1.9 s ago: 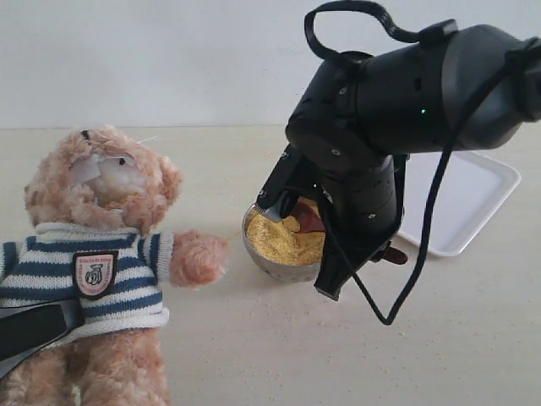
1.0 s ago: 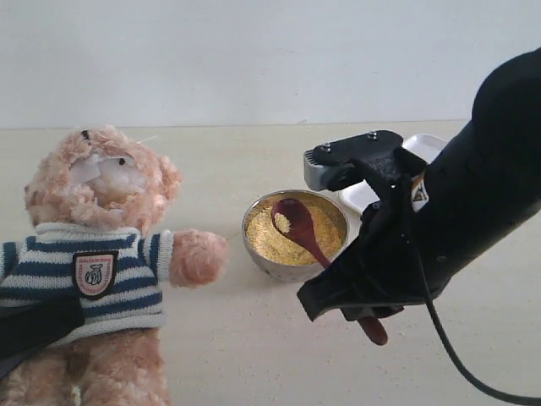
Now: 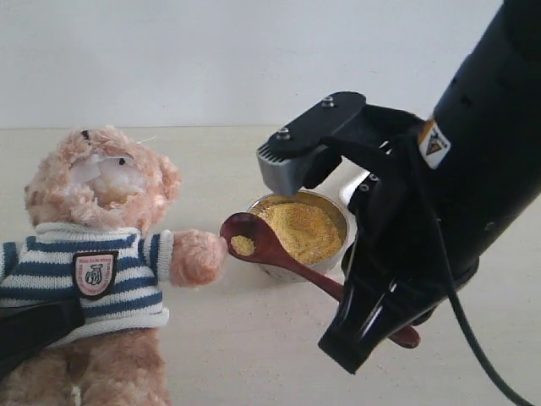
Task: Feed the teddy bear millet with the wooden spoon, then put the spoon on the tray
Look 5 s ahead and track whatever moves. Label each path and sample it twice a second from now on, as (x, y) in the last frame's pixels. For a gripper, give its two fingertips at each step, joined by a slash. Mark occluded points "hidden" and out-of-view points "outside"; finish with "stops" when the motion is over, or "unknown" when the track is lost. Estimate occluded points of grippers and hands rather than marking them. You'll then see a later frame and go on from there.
dark red wooden spoon: (314, 279) (259, 228) (211, 221) (194, 214) (194, 196) (172, 183) (179, 184) (228, 174) (278, 164) (322, 159) (348, 173)
robot's right gripper: (353, 327)/(365, 309) (299, 272)/(310, 254) (254, 269)/(267, 249) (241, 246)/(251, 226) (237, 234)/(245, 214) (221, 196)/(224, 176) (208, 184)/(206, 163) (215, 171)/(215, 150) (282, 184)/(290, 163) (355, 216)/(370, 204) (415, 266)/(428, 253)

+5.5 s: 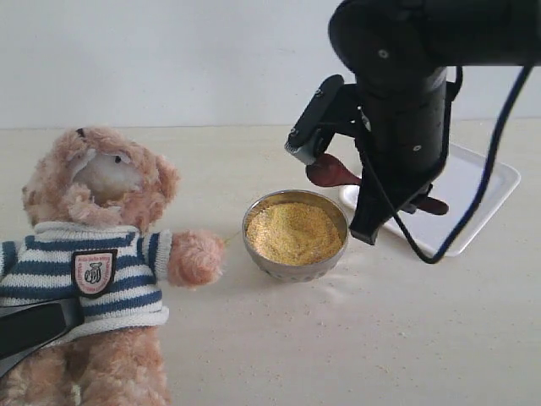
dark red wooden spoon: (374, 186) (342, 182) (339, 195) (338, 208) (339, 220) (341, 229) (344, 237) (327, 247) (308, 225) (284, 209) (244, 215)
robot's right gripper: (403, 210)/(410, 196) (374, 197)/(377, 183) (374, 211)/(375, 197) (371, 222)/(372, 208) (378, 232)/(378, 218) (372, 253)/(373, 239) (368, 270)/(372, 256) (349, 267)/(358, 256) (329, 249)/(340, 240) (309, 255)/(319, 245) (249, 272)/(262, 260)

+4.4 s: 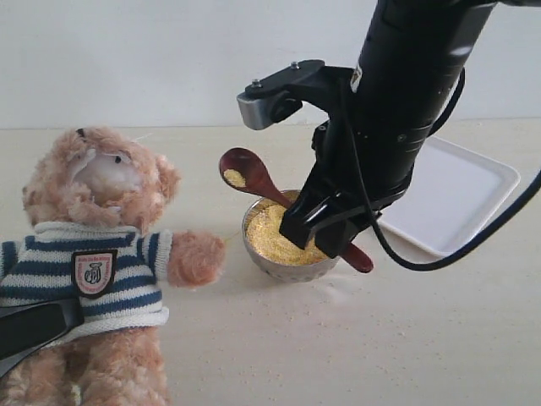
dark red wooden spoon: (292, 208) (252, 214) (212, 220) (182, 217) (167, 203) hidden hidden hidden (451, 184) (444, 172) (434, 152)
robot's right gripper: (323, 250)/(333, 239) (257, 275)/(269, 262) (214, 283)/(228, 268) (238, 270)/(249, 254) (215, 245)/(224, 227) (215, 189)/(217, 169) (205, 198)/(209, 178) (334, 187)/(348, 172) (438, 251)/(456, 246) (463, 195)/(479, 192) (422, 171)/(435, 170)

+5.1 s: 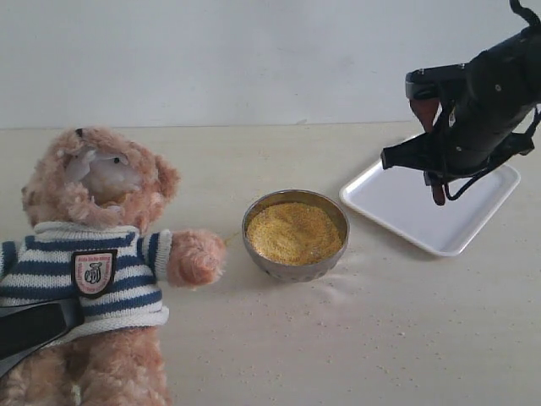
dark red wooden spoon: (432, 148) (418, 167) (416, 175) (415, 183) (417, 194) stops
teddy bear in striped sweater: (94, 280) (94, 280) (94, 280) (94, 280) (94, 280) (94, 280) (94, 280) (94, 280) (94, 280) (89, 276) (78, 268)
robot's right gripper: (426, 180)/(439, 178) (415, 198)/(427, 197) (412, 206)/(425, 205) (408, 206)/(425, 205) (401, 182)/(435, 179) (491, 143)/(493, 143) outside outside outside stops

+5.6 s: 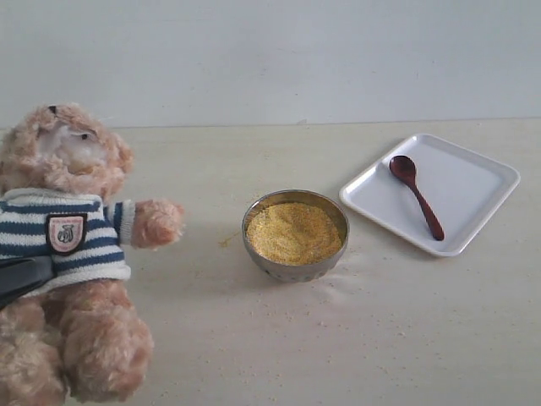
teddy bear in striped sweater: (64, 257) (69, 264) (73, 271) (78, 277) (89, 275) (99, 275) (104, 276) (107, 277) (96, 263) (109, 267) (110, 268)
robot's left gripper: (47, 272)/(59, 264) (25, 266)/(41, 259) (49, 290)/(63, 282) (66, 287)/(79, 280) (71, 281)/(85, 276) (93, 288)/(104, 283) (91, 289)/(107, 283) (87, 292)/(113, 279) (67, 285)/(98, 265) (56, 290)/(95, 260) (31, 238)/(69, 209)

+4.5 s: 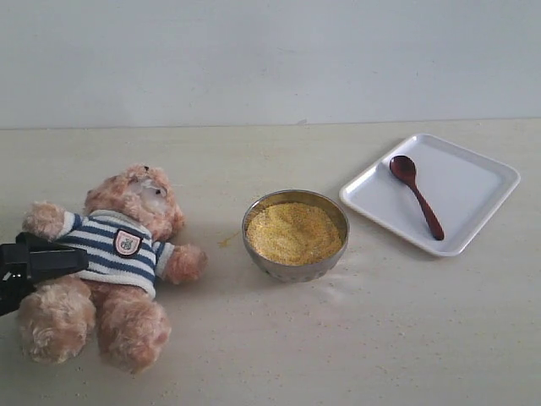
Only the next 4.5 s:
robot's left gripper: (56, 290)/(95, 260) (31, 238)/(69, 209) (6, 140)/(13, 136) outside outside outside outside outside outside outside

